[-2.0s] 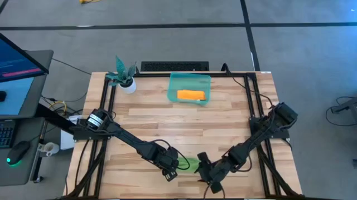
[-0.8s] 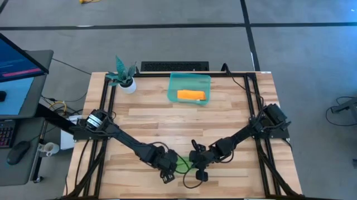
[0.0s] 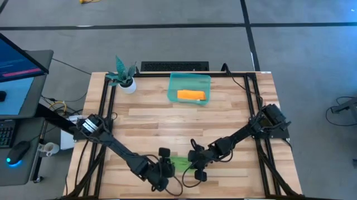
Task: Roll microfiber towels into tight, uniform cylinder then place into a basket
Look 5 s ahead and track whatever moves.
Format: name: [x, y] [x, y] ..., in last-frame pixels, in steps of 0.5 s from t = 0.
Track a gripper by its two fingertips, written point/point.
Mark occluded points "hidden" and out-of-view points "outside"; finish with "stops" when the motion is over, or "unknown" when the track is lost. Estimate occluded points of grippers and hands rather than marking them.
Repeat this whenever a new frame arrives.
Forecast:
robot's left gripper: [174, 165]/[174, 169] [175, 157]/[174, 161] [163, 149]/[162, 158] [164, 153]/[165, 162] [172, 159]/[172, 169] [170, 159]/[169, 168] [168, 163]/[168, 169] [168, 167]/[168, 168] stops
robot's right gripper: [192, 169]/[192, 168] [192, 168]/[192, 168] [192, 169]/[192, 168] [192, 169]/[192, 169] [191, 168]/[191, 168] [191, 168]/[191, 168] [191, 169]/[192, 168] [191, 172]/[191, 167] [199, 166]/[199, 160] [195, 167]/[194, 161] [193, 170]/[191, 160]

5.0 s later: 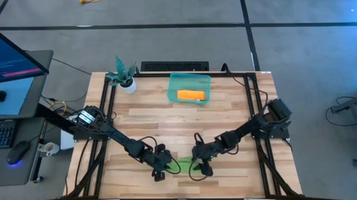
green microfiber towel: [183, 164] [183, 165] [183, 165] [183, 165] [184, 164] [184, 164] [183, 162] [183, 152] [183, 132] [185, 110] [187, 87]
robot's left gripper: [168, 166]/[168, 167] [168, 166]/[168, 167] [168, 166]/[168, 167] [168, 166]/[168, 167] [170, 166]/[170, 167] [171, 165]/[171, 165] [172, 163]/[172, 164] [172, 154]/[173, 155] [176, 133]/[176, 134] [176, 111]/[176, 112] [180, 88]/[180, 89]
robot's right gripper: [193, 170]/[191, 160] [194, 170]/[192, 162] [192, 173]/[191, 164] [194, 172]/[193, 163] [196, 170]/[195, 160] [197, 166]/[196, 162] [197, 165]/[197, 164] [196, 153]/[196, 152] [195, 133]/[196, 132] [196, 111]/[196, 110] [196, 92]/[196, 92]

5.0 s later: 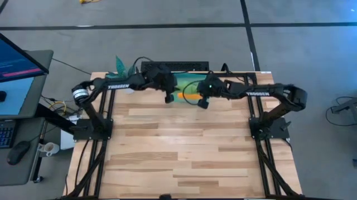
robot's left gripper: [180, 88]/[180, 89] [181, 81]/[181, 81] [179, 79]/[179, 79] [178, 80]/[178, 81] [178, 77]/[178, 81] [178, 74]/[178, 77] [176, 79]/[176, 81] [174, 90]/[174, 90] [162, 110]/[162, 110] [147, 119]/[147, 119] [140, 117]/[140, 117]
robot's right gripper: [196, 92]/[196, 92] [201, 82]/[201, 82] [201, 85]/[201, 84] [201, 86]/[201, 85] [202, 87]/[203, 86] [202, 87]/[203, 85] [201, 88]/[204, 81] [207, 89]/[210, 81] [206, 106]/[207, 97] [213, 109]/[213, 98] [221, 108]/[223, 98]

